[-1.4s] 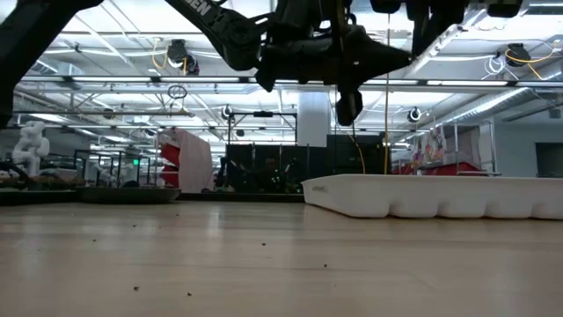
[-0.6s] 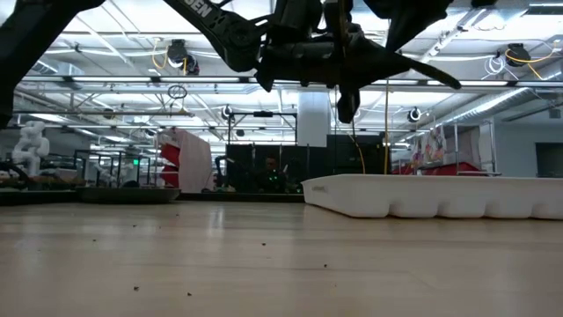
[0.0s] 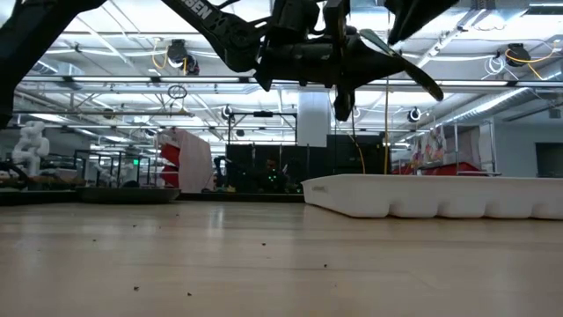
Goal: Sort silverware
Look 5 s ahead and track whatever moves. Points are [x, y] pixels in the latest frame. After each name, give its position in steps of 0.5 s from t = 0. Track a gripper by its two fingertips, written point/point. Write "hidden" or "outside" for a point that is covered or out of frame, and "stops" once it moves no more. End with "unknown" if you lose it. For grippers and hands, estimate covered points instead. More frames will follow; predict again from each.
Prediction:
wooden knife with green handle: [404, 63] [406, 50] [409, 38] [412, 26] [415, 29] [417, 36] [428, 53] [443, 72] [455, 94] [464, 121] [474, 146]
robot's left gripper: [403, 64]/[403, 64] [410, 35]/[410, 35] [414, 31]/[414, 31] [415, 29]/[415, 29] [414, 32]/[414, 32] [409, 45]/[410, 37] [398, 9]/outside outside outside outside outside
robot's right gripper: [401, 42]/[392, 45] outside/[400, 7] outside/[394, 20] [408, 5]/[403, 26] [390, 29]/[389, 34] [394, 35]/[394, 35] [434, 44]/[434, 44] [432, 73]/[432, 73] [431, 99]/[431, 99] [439, 133]/[439, 133] [459, 153]/[459, 153]

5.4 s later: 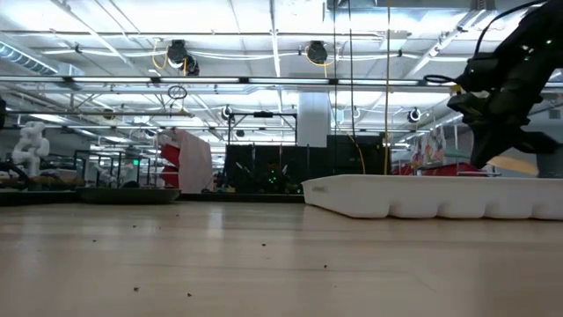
wooden knife with green handle: [486, 160] [468, 171] hidden hidden hidden hidden hidden hidden hidden hidden hidden
robot's left gripper: outside outside outside outside outside [313, 88]/[322, 81] [273, 166]/[284, 166] [282, 181]/[294, 179] [308, 195]/[320, 190] [323, 183]/[334, 176] [314, 192]/[327, 185]
robot's right gripper: [474, 168]/[474, 168] [463, 178]/[463, 178] [459, 194]/[459, 194] [459, 201]/[462, 201] [445, 185]/[457, 189] [415, 109]/[423, 115] [445, 33]/[452, 41] [460, 27]/[467, 35] [460, 27]/[467, 35] [462, 29]/[468, 37] [467, 34]/[474, 42]

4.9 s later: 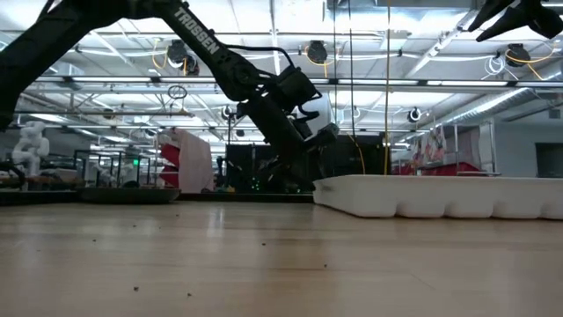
robot's left gripper: [314, 190]/[326, 184] [301, 184]/[320, 174] [298, 21]/[310, 2] outside outside outside [144, 17]/outside outside [84, 44]/[39, 18] [84, 33]/[40, 10] [92, 34]/[53, 14]
robot's right gripper: [467, 34]/[474, 42] [462, 23]/[467, 33] outside outside/[471, 3] outside [463, 22]/[458, 29] [476, 17]/[469, 24] [498, 34]/[489, 40] [513, 37]/[503, 43] [463, 66]/[457, 70] [459, 71]/[453, 74]

